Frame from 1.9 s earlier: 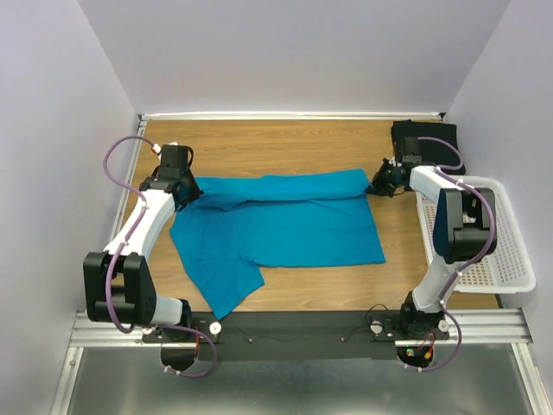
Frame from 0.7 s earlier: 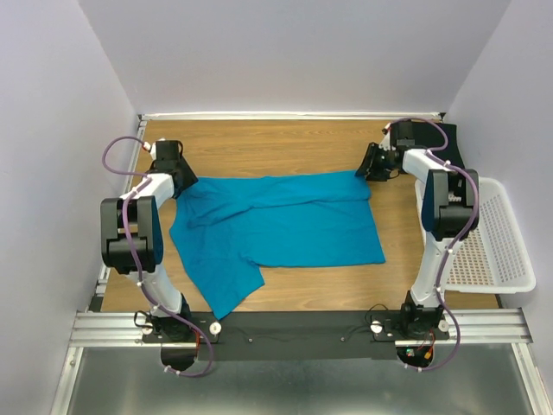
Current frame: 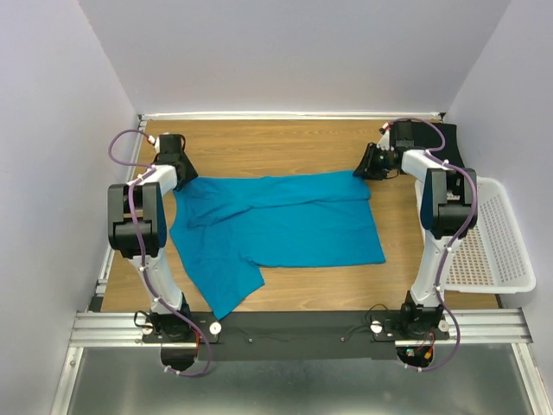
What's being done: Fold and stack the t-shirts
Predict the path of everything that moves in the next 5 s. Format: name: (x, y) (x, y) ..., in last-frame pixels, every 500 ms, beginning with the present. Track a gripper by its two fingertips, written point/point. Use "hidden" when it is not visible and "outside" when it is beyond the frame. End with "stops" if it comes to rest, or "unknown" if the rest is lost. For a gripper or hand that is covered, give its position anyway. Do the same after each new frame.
teal t-shirt: (267, 231) (267, 231) (267, 217) stops
robot's left gripper: (181, 182)/(191, 176) (185, 177)/(185, 177) (182, 166)/(184, 165) (165, 160)/(187, 146) (223, 204)/(242, 198) (235, 205)/(247, 201) (221, 210)/(239, 195) (216, 208)/(232, 190) (218, 202)/(234, 185) (221, 188)/(237, 172) (219, 190)/(236, 171)
robot's right gripper: (353, 175)/(360, 178) (359, 176)/(359, 176) (368, 173)/(368, 173) (353, 160)/(366, 163) (309, 190)/(321, 188) (319, 197)/(332, 194) (322, 200)/(336, 198) (322, 200)/(336, 198) (324, 199)/(343, 196) stops

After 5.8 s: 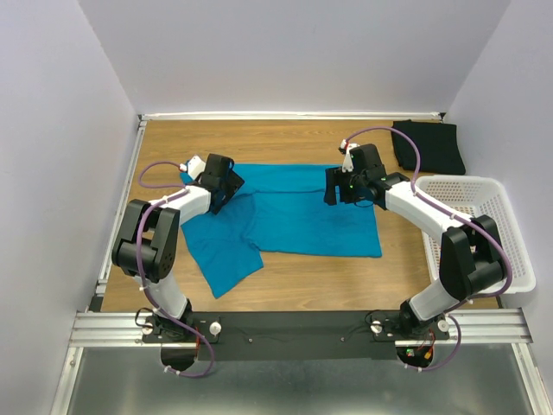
teal t-shirt: (267, 217) (267, 217) (267, 217) (267, 217) (267, 217) (267, 217) (267, 217) (268, 217) (276, 218) (284, 219) (285, 219)
robot's left gripper: (222, 203)/(238, 184) (222, 192)/(238, 175) (223, 188)/(241, 172) (220, 177)/(239, 162) (191, 185)/(210, 167) (180, 227)/(200, 208) (181, 244)/(196, 231) (188, 245)/(196, 239) (197, 250)/(206, 244) (193, 207)/(212, 194) (199, 203)/(217, 192)
robot's right gripper: (325, 199)/(346, 196) (325, 199)/(346, 196) (320, 198)/(334, 194) (261, 196)/(264, 193) (255, 207)/(260, 203) (294, 216)/(310, 210) (348, 220)/(367, 222) (356, 234)/(370, 237) (379, 233)/(393, 239) (293, 191)/(303, 187) (251, 204)/(255, 201)

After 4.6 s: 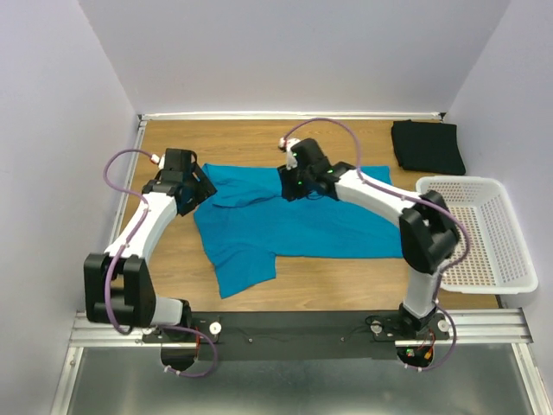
robot's left gripper: (195, 206)/(213, 193) (199, 203)/(217, 192) (200, 202)/(218, 191) (206, 204)/(219, 197) (210, 207)/(220, 201) (213, 204)/(222, 199) (219, 199)/(219, 199) (221, 179)/(221, 179) stops
robot's right gripper: (284, 194)/(292, 191) (249, 203)/(253, 200) (247, 204)/(250, 201) (246, 203)/(250, 200) (246, 203)/(250, 199) (246, 203)/(250, 199) (247, 203)/(251, 200) (244, 205)/(248, 201) (248, 202)/(251, 198) stops

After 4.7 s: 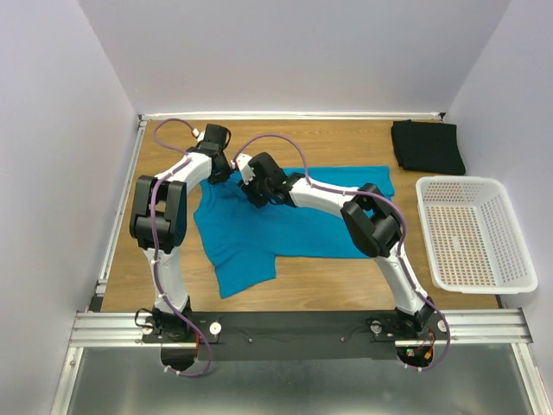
robot's left gripper: (224, 179)/(224, 179) (224, 180)/(224, 180) (224, 180)/(224, 180) (224, 181)/(224, 181) (224, 181)/(224, 181) (222, 177)/(222, 177) (219, 199)/(219, 199) (224, 207)/(224, 207) (231, 213)/(231, 213) (232, 219)/(233, 219) (229, 227)/(243, 222)
robot's right gripper: (249, 201)/(253, 197) (249, 201)/(251, 199) (251, 200)/(252, 198) (250, 201)/(254, 197) (251, 201)/(251, 201) (254, 199)/(254, 199) (259, 204)/(259, 204) (262, 203)/(262, 203) (266, 203)/(266, 203) (270, 203)/(270, 203) (274, 211)/(276, 207)

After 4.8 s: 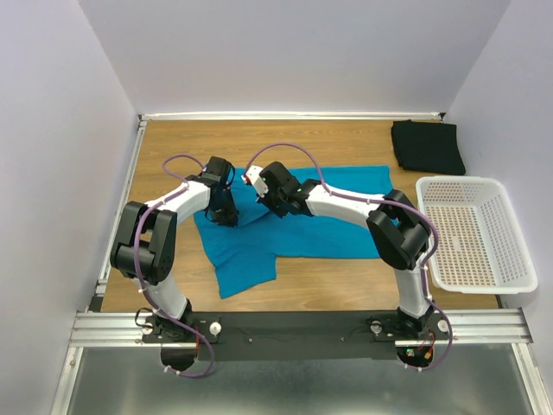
teal t-shirt: (285, 219) (284, 218) (283, 216) (282, 211) (284, 194) (284, 194) (284, 194) (284, 194) (283, 195) (276, 199) (272, 201)
robot's left gripper: (234, 225)/(237, 224) (218, 208)/(237, 200) (223, 184)/(232, 180) (211, 172)/(219, 167) (201, 163)/(218, 152) (183, 217)/(199, 206) (198, 226)/(211, 220) (198, 226)/(211, 220) (206, 222)/(206, 222) (197, 227)/(197, 227) (194, 230)/(194, 230)
robot's right gripper: (274, 208)/(274, 208) (277, 208)/(290, 193) (352, 179)/(364, 180) (359, 173)/(370, 176) (357, 159)/(373, 164) (371, 181)/(393, 187) (374, 198)/(397, 204) (376, 200)/(399, 206) (376, 207)/(398, 215) (379, 221)/(395, 228) (378, 226)/(392, 233)

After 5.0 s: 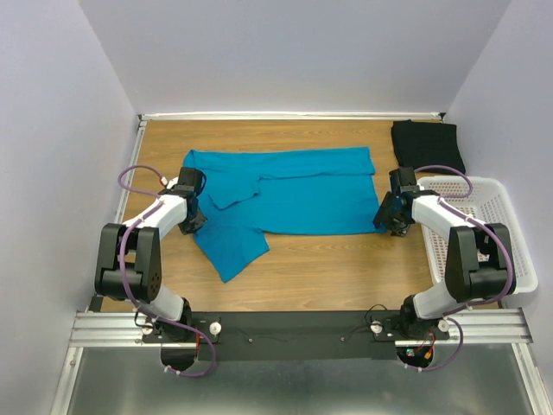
teal t-shirt: (272, 201) (271, 203) (270, 204) (268, 203) (269, 193) (269, 188) stops
robot's left gripper: (194, 230)/(194, 230) (193, 234)/(193, 234) (192, 234)/(192, 234) (189, 229)/(189, 229) (189, 202)/(189, 202) (190, 190)/(190, 190) (189, 192)/(189, 192) (188, 194)/(188, 194) (176, 191)/(197, 179) (188, 230)/(210, 221) (200, 239)/(215, 233)
robot's right gripper: (378, 226)/(392, 233) (378, 223)/(386, 227) (381, 227)/(381, 227) (384, 209)/(384, 209) (380, 194)/(380, 194) (379, 192)/(379, 192) (379, 191)/(379, 191) (377, 192)/(377, 192) (365, 185)/(381, 190) (290, 202)/(304, 201) (256, 226)/(266, 226)

